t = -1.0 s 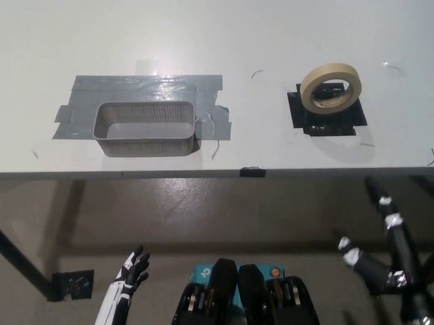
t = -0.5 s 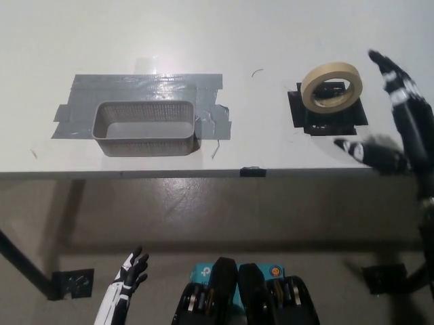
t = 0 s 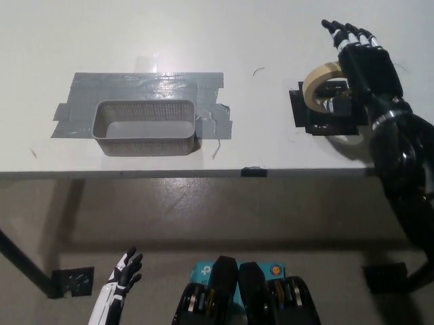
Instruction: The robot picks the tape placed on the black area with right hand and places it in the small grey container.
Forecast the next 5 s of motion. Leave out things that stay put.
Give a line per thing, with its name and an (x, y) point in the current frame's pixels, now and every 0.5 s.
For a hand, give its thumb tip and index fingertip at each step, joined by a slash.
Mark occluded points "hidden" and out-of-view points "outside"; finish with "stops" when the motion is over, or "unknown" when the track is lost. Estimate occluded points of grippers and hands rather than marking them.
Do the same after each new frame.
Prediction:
beige masking tape roll: (331, 88) (331, 88) (331, 88) (331, 88) (333, 87) (291, 89) (205, 88) (151, 91) (147, 99) (157, 107) (142, 110)
left robot hand: (138, 265)/(134, 247) (137, 264)/(133, 247) (138, 264)/(134, 247) (142, 263)/(138, 246) (145, 263)/(142, 246) (149, 263)/(145, 246) (154, 262)/(151, 246) (164, 262)/(161, 245) (170, 264)/(169, 245) (170, 269)/(172, 242) (171, 261)/(173, 235)
right robot hand: (315, 102)/(322, 22) (329, 100)/(323, 26) (330, 103)/(320, 44) (325, 99)/(318, 51) (329, 89)/(326, 66) (291, 83)/(286, 64) (202, 78)/(193, 57) (147, 80)/(134, 59) (145, 96)/(130, 59) (160, 123)/(144, 45) (162, 119)/(145, 53)

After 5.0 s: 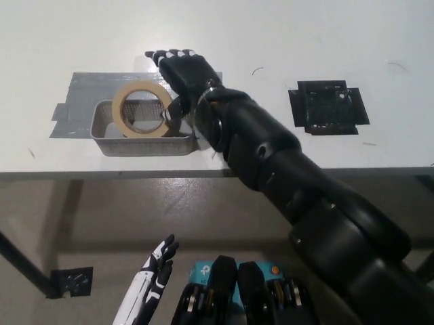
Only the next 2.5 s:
left robot hand: (171, 261)/(173, 235) (170, 261)/(172, 236) (169, 254)/(170, 228) (162, 254)/(161, 231) (151, 259)/(148, 242) (149, 267)/(144, 250)
right robot hand: (162, 119)/(145, 53) (198, 89)/(183, 19) (253, 181)/(251, 109) (288, 260)/(302, 190) (299, 286)/(327, 220) (302, 288)/(331, 223)

